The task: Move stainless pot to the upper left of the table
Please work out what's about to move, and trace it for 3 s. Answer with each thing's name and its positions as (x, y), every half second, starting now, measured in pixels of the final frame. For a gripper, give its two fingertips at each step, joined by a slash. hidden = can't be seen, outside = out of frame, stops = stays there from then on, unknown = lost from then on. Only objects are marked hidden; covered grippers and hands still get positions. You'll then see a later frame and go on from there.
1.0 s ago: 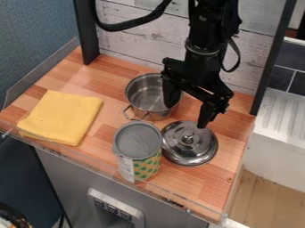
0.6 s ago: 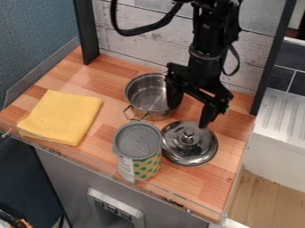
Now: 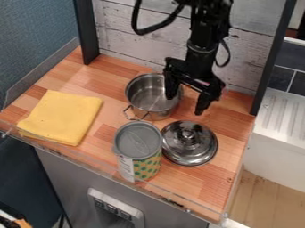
stainless steel pot: (152, 97) (151, 94) (134, 84) (118, 73) (108, 73) (100, 75) (95, 76)
black robot gripper: (170, 99)/(198, 114) (169, 104)/(182, 112) (153, 93)/(163, 99) (138, 82)/(143, 87) (127, 81)/(134, 86) (118, 81)/(127, 87) (112, 82)/(123, 88)

